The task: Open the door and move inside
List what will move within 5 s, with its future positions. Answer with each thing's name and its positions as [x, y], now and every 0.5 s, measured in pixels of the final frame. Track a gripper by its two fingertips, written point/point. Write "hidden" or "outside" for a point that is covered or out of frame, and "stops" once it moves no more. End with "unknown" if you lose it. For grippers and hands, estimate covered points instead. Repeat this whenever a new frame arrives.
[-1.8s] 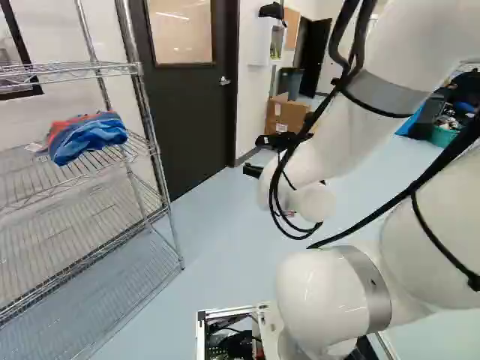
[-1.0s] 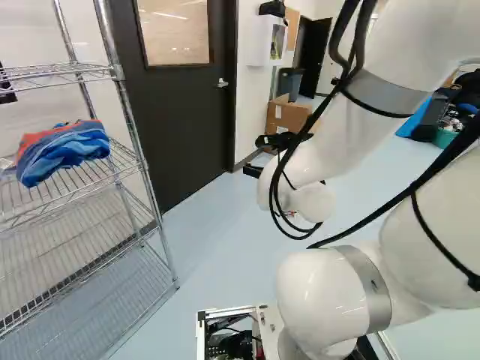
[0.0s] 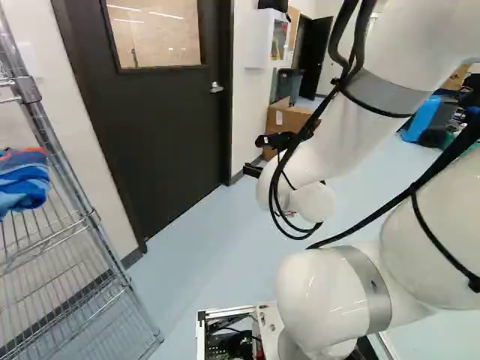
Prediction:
dark door with window: [168, 106] [162, 111] [165, 115] [176, 118] [180, 122] [178, 127] [177, 132] [176, 136] stops
robot's right gripper: [248, 163]/[281, 161] [248, 163]/[281, 161] [248, 163]/[281, 161] [248, 163]/[281, 161] [248, 163]/[281, 161] [248, 163]/[281, 161] [248, 163]/[281, 161] [248, 162]/[280, 161] [247, 153]/[278, 152] [244, 140]/[275, 139] [241, 128]/[271, 127]

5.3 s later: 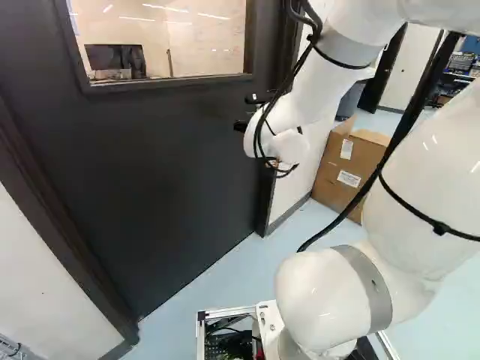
dark door with window: [176, 137] [176, 137] [176, 137] [176, 137] [176, 137] [176, 137] [175, 136] [174, 136] [172, 135] [169, 134] [166, 133]
robot's right gripper: [239, 121]/[269, 121] [238, 112]/[268, 111] [237, 106]/[266, 103] [234, 110]/[263, 105] [234, 117]/[261, 112] [233, 125]/[260, 120] [233, 133]/[260, 128] [235, 134]/[261, 130] [242, 128]/[269, 130] [239, 125]/[264, 127] [233, 122]/[257, 124]

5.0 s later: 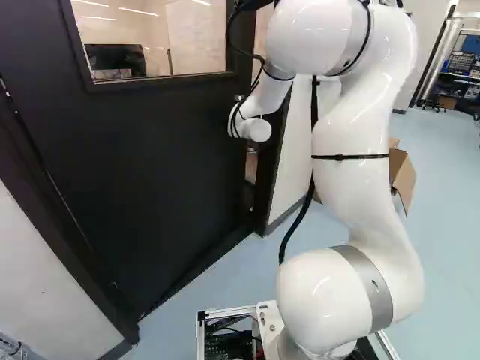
dark door with window: [166, 133] [161, 132] [158, 131] [156, 131] [153, 130] [148, 128] [144, 127] stops
robot's right gripper: [233, 122]/[257, 124] [225, 120]/[248, 121] [218, 119]/[241, 120] [208, 126]/[232, 124] [192, 138]/[214, 130] [182, 137]/[204, 128] [178, 136]/[200, 127] [179, 139]/[202, 130] [181, 143]/[205, 134] [185, 147]/[210, 137] [194, 149]/[220, 142]

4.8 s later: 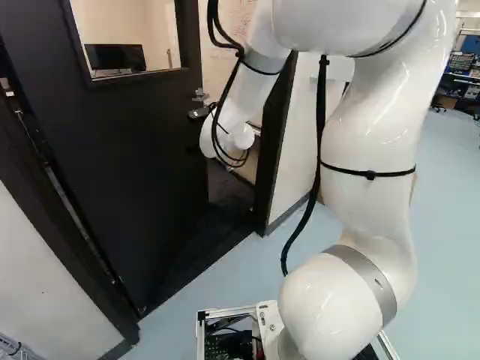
dark door with window: [142, 127] [142, 127] [142, 127] [142, 127] [142, 127] [142, 127] [145, 126] [155, 126] [164, 125] [178, 124] [198, 123]
robot's right gripper: [190, 148]/[216, 140] [200, 150]/[227, 144] [210, 148]/[239, 145] [222, 143]/[252, 142] [235, 141]/[265, 141] [247, 141]/[278, 142] [251, 141]/[282, 143] stops

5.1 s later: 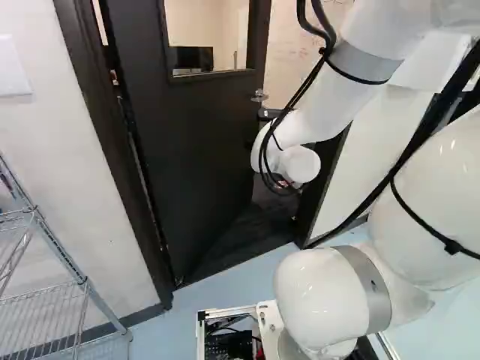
dark door with window: [203, 123] [224, 123] [223, 124] [223, 125] [223, 126] [225, 128] stops
robot's right gripper: [251, 141]/[282, 143] [251, 141]/[282, 143] [251, 141]/[282, 143] [251, 141]/[282, 143] [251, 141]/[282, 143] [251, 141]/[282, 143] [251, 141]/[282, 143] [248, 140]/[279, 142] [246, 139]/[276, 141] [243, 138]/[272, 141] [240, 137]/[269, 141]

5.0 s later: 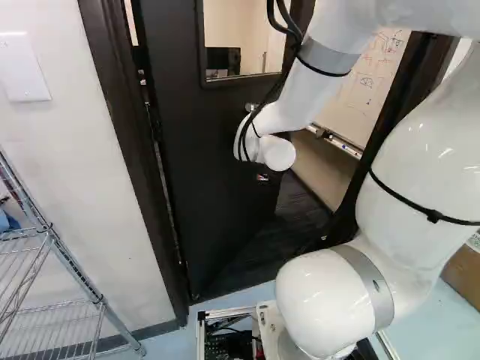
dark door with window: [227, 130] [223, 129] [219, 128] [213, 127] [206, 126] [198, 125] [188, 124] [176, 124] [163, 124] [152, 124] [145, 124]
robot's right gripper: [240, 137]/[269, 141] [237, 135]/[266, 141] [232, 134]/[260, 140] [225, 133]/[253, 139] [217, 132]/[245, 137] [208, 132]/[236, 135] [198, 132]/[226, 134] [188, 132]/[217, 133] [179, 132]/[207, 131] [178, 132]/[207, 131] [187, 132]/[215, 131]

